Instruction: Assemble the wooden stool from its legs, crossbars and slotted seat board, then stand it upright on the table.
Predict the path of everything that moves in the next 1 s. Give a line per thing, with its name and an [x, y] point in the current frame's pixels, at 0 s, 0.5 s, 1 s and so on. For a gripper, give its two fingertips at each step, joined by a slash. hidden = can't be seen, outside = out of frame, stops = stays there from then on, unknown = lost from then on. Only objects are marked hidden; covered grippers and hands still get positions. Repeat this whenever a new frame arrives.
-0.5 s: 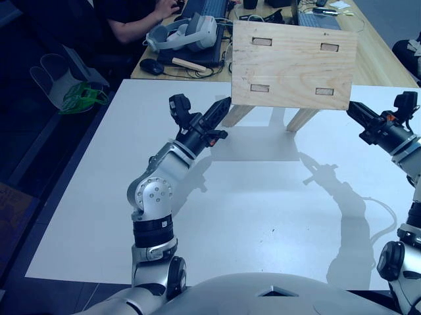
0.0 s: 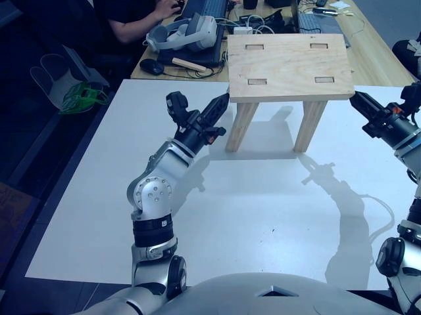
wooden stool: [282, 89] [281, 99] [280, 97]
left gripper: [228, 93]/[229, 96] [226, 94]/[227, 96] [212, 107]/[214, 109]
right gripper: [350, 99]/[355, 91] [337, 107]/[340, 103] [328, 124]/[329, 120]

